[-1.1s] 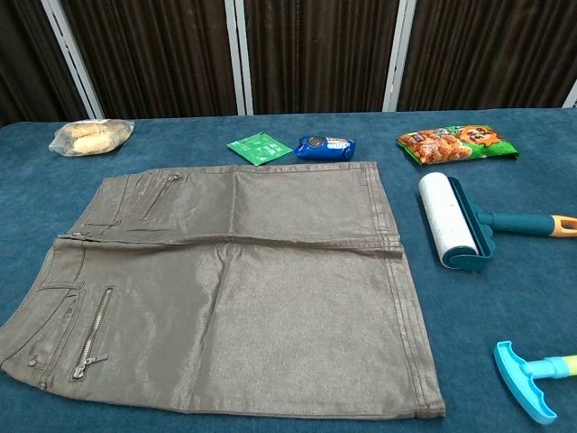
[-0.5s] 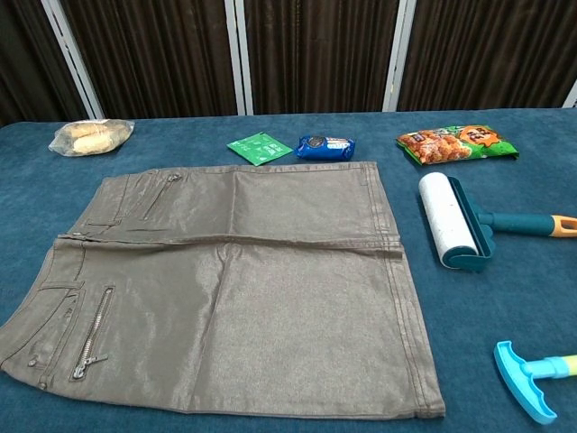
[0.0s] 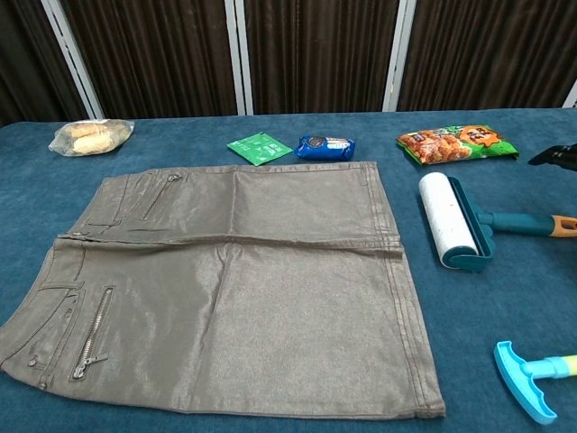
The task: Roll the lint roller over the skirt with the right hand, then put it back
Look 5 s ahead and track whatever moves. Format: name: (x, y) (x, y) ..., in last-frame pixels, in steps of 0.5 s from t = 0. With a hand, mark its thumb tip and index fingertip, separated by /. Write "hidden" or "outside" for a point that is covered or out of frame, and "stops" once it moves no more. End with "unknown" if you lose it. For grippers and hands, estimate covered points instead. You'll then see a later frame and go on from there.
teal lint roller with white roll: (480, 224) (480, 224) (478, 220) (472, 206) (418, 206) (316, 254) (257, 303) (314, 264) (386, 219) (328, 268) (253, 334)
right robot hand: (575, 227)/(529, 162) (528, 241)/(482, 185) (517, 231)/(482, 196) (508, 207)/(485, 189) (456, 192)/(434, 179) (358, 220)/(329, 208) (298, 259)/(268, 247) (350, 231)/(324, 221) (417, 186)/(390, 179) (354, 226)/(327, 219) (278, 289)/(246, 275)

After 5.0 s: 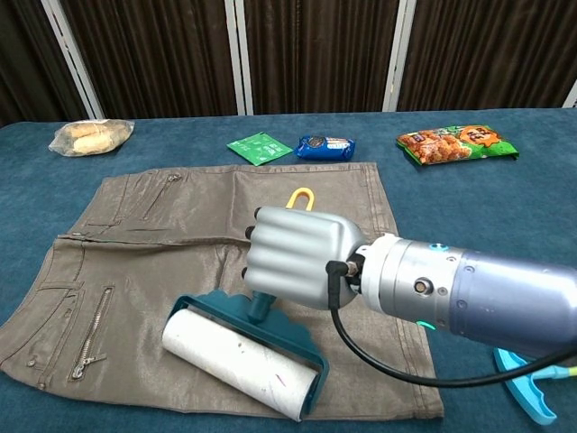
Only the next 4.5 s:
teal lint roller with white roll: (253, 334) (344, 256) (409, 215) (365, 248) (300, 314) (339, 274) (420, 221) (483, 201) (498, 203) (499, 204)
right robot hand: (278, 289)/(246, 275) (371, 218)/(344, 208) (440, 184)/(416, 177) (393, 214)/(367, 205) (325, 273)/(298, 261) (367, 238)/(340, 227) (451, 191)/(426, 182) (529, 181)/(481, 154) (567, 155)/(510, 114) outside

